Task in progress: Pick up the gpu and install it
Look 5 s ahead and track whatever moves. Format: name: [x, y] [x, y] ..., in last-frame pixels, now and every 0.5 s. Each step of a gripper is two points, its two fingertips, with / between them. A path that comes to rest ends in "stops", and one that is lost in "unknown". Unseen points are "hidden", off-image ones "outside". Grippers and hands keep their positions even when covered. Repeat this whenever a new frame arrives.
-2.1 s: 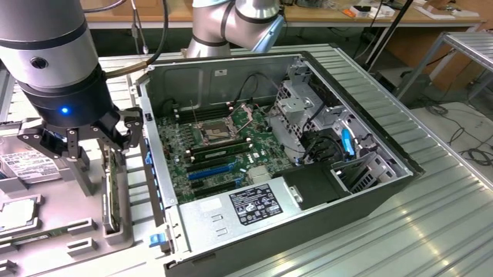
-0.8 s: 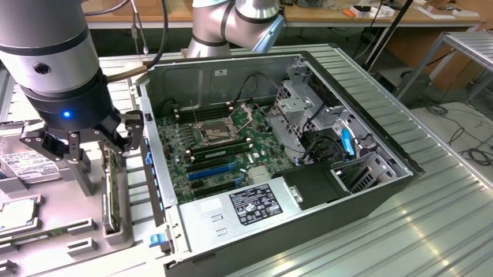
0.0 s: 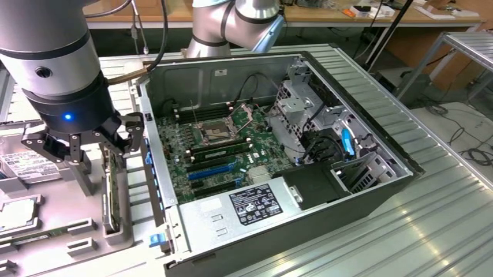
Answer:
gripper: [123, 163]/[90, 169] [123, 164]/[91, 170] [123, 165]/[91, 170] [123, 166]/[92, 171] [123, 167]/[92, 172] [122, 168]/[90, 173] [121, 170]/[89, 175] [121, 171]/[89, 177] stops

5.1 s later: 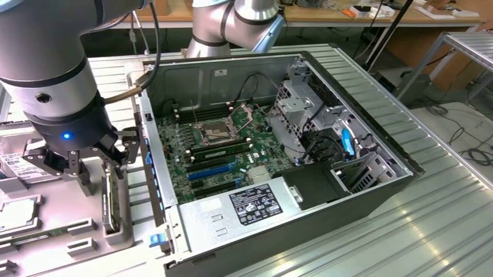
gripper: [120, 174]/[89, 180] [121, 175]/[90, 181] [121, 176]/[90, 182] [121, 178]/[90, 184] [121, 180]/[90, 186] [120, 181]/[89, 187] [119, 183]/[89, 189] [120, 184]/[89, 190] [120, 185]/[90, 191] stops

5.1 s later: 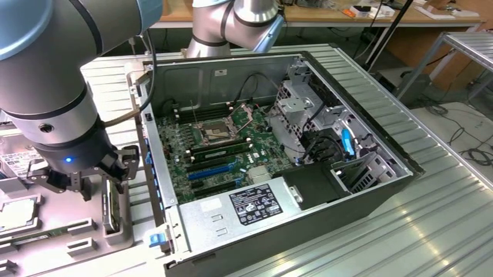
gripper: [121, 188]/[91, 195] [121, 191]/[91, 197] [121, 191]/[91, 198] [122, 192]/[92, 198] [121, 192]/[92, 198] [114, 194]/[100, 197] [117, 193]/[103, 196] stops

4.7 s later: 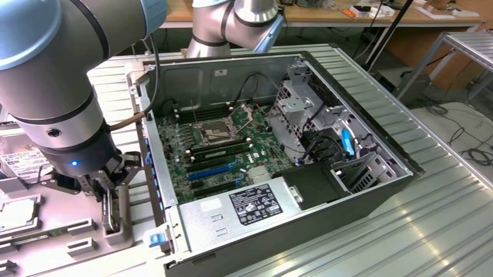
gripper: [116, 194]/[105, 196] [116, 194]/[105, 196] [116, 194]/[105, 196] [116, 194]/[105, 196] [115, 192]/[104, 194] [114, 190]/[103, 192] [113, 187]/[102, 190] stops

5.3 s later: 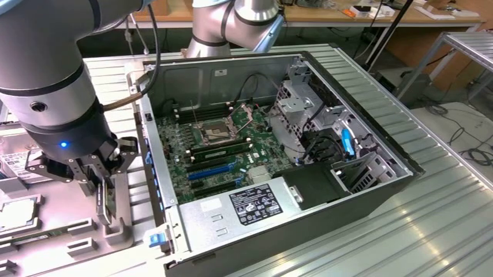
graphics card: [106, 181] [105, 179] [104, 177] [103, 176] [103, 175] [102, 174] [102, 174] [102, 173] [102, 172] stops
gripper: [112, 184]/[100, 186] [111, 182]/[99, 184] [110, 180]/[98, 182] [109, 177]/[97, 180] [108, 176]/[96, 179] [108, 176]/[96, 179] [108, 176]/[96, 178] [108, 175]/[95, 177] [107, 174]/[95, 176] stops

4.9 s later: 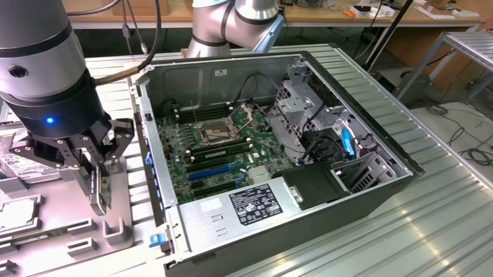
graphics card: [100, 170] [98, 167] [97, 164] [96, 163] [95, 161] [94, 158] [93, 156] [92, 153] [90, 151] [89, 147] [88, 145]
gripper: [106, 171]/[94, 173] [105, 168]/[92, 171] [103, 165]/[90, 167] [103, 163]/[89, 165] [102, 161]/[89, 164] [101, 159]/[87, 161] [100, 157]/[86, 159] [99, 154]/[85, 156] [97, 151]/[83, 153] [96, 148]/[82, 150] [94, 144]/[80, 146]

